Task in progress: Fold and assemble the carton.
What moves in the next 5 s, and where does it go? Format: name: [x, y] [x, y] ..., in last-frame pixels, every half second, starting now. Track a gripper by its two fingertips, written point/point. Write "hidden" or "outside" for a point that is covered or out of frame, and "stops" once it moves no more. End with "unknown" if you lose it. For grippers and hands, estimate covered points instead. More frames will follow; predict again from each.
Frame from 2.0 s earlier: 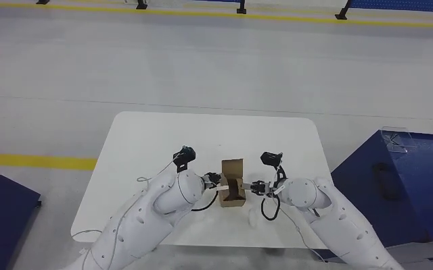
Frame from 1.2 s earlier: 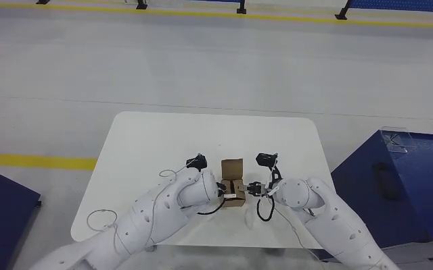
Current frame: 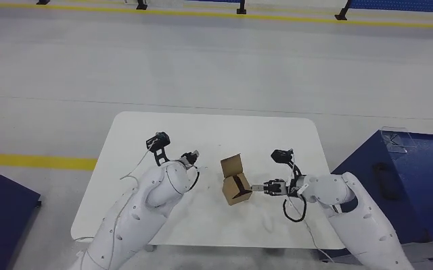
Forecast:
robot's left gripper: [167, 169]/[200, 151] [188, 162]/[224, 151] [197, 168]/[234, 160] [201, 182]/[237, 177] [202, 185]/[238, 179] [205, 187]/[241, 181] [206, 189]/[242, 183] [206, 190]/[242, 184] [208, 185]/[244, 176] [211, 176]/[250, 171] [214, 166]/[257, 171]
robot's right gripper: [250, 188]/[275, 188] [248, 202]/[276, 197] [251, 187]/[280, 187] [251, 180]/[277, 184] [255, 184]/[277, 186] [250, 184]/[276, 183] [247, 184]/[274, 183] [245, 185]/[272, 183] [242, 187]/[269, 186] [247, 175]/[273, 181] [255, 168]/[280, 179]

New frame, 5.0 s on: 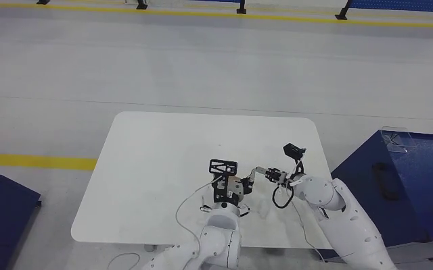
brown cardboard carton: [233, 189] [233, 189] [233, 189] [233, 189] [234, 186] [233, 180] [229, 180] stops
robot's left gripper: [214, 166]/[257, 171] [228, 172]/[264, 197] [224, 175]/[255, 200] [219, 176]/[248, 200] [224, 177]/[246, 194] [218, 170]/[239, 174] [197, 177]/[217, 169] [194, 159]/[226, 166] [233, 170]/[233, 170] [235, 175]/[236, 176] [236, 174]/[237, 174]
robot's right gripper: [255, 168]/[280, 179] [264, 160]/[287, 174] stops

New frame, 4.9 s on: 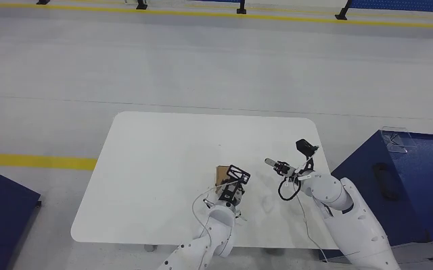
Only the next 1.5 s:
robot's left gripper: [237, 174]/[237, 174] [236, 171]/[236, 171] [226, 157]/[226, 157] [195, 155]/[225, 158]

